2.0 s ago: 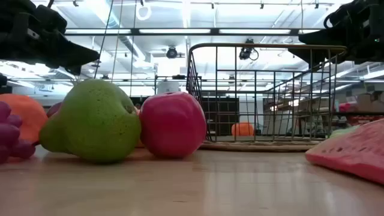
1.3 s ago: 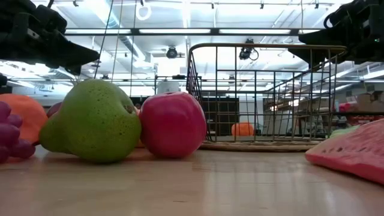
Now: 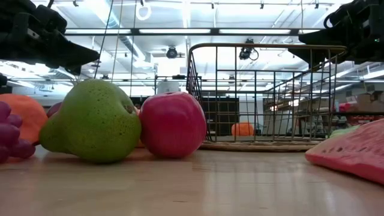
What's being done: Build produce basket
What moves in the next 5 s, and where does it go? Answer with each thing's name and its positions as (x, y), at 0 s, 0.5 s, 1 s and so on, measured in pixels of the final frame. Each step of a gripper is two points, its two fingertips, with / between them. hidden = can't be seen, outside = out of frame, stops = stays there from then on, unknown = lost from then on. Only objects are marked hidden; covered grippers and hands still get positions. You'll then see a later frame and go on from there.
robot's left gripper: (100, 58)/(98, 56) (100, 58)/(98, 56) (101, 49)/(99, 46) (65, 28)/(60, 21) (57, 40)/(50, 33) (56, 60)/(49, 53) (71, 67)/(65, 61) (77, 89)/(59, 78) (61, 85)/(54, 69) (6, 85)/(30, 71) (18, 81)/(45, 75)

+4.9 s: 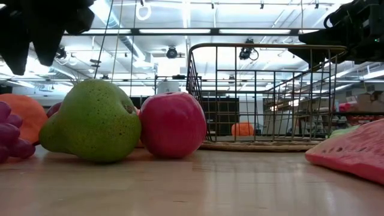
orange: (17, 122) (17, 121) (18, 121) (17, 110) (28, 76) (132, 25) (181, 14) (191, 13) (197, 12) hidden hidden
robot's left gripper: (18, 76)/(45, 68) (13, 89)/(39, 89) (5, 118)/(32, 118) (4, 125)/(21, 126) (27, 78)/(31, 73) (146, 27)/(139, 22) (196, 3)/(176, 22) (201, 10)/(182, 28) outside/(206, 2) outside outside

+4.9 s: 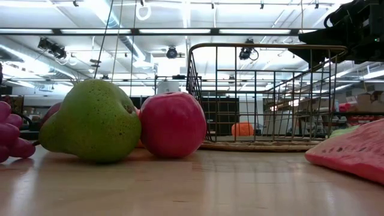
orange: hidden hidden hidden hidden hidden hidden hidden (203, 0) (205, 0) (211, 0) hidden
robot's left gripper: outside outside outside outside outside outside outside (200, 9)/outside (202, 8)/outside (205, 2)/outside (206, 0)/outside

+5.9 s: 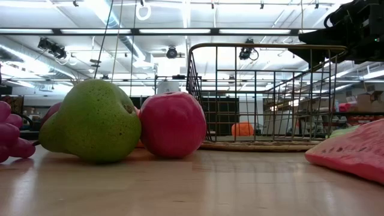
orange: hidden hidden (203, 0) (219, 7) (241, 38) (248, 76) (251, 96) (251, 111) (252, 117) stops
robot's left gripper: outside outside outside outside (238, 52)/(243, 41) (247, 87)/(253, 79) (248, 105)/(252, 101) (248, 111)/(254, 107) (249, 110)/(255, 105) (236, 67)/(237, 58) (179, 54)/(172, 38)

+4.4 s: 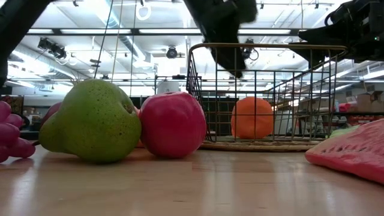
dark red apple: (67, 124) (67, 124) (67, 124) (67, 124) (67, 124) (62, 124) (55, 124) (49, 124) (44, 124) (32, 124) (31, 124)
robot's left gripper: (241, 77)/(244, 69) (192, 52)/(187, 37) (157, 41)/(148, 38) (131, 38)/(117, 42) (94, 81)/(93, 81) (97, 93)/(79, 96) (88, 121)/(63, 126) (89, 121)/(70, 124) (77, 124)/(50, 127) (58, 126)/(14, 130) (58, 125)/(12, 129)

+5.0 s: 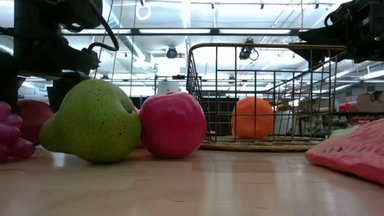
dark red apple: (31, 124) (77, 88) (123, 53) (147, 42) (166, 36) (181, 22) (183, 19) (186, 15) (183, 18) (178, 25) (169, 23)
robot's left gripper: (58, 125)/(12, 129) (103, 86)/(74, 83) (154, 41)/(128, 39) (171, 28)/(137, 52) (178, 25)/(150, 53) (192, 6)/(169, 39) (193, 5)/(169, 39) (188, 8)/(174, 35) (188, 4)/(174, 35) (195, 9)/(167, 40) (188, 6)/(163, 20)

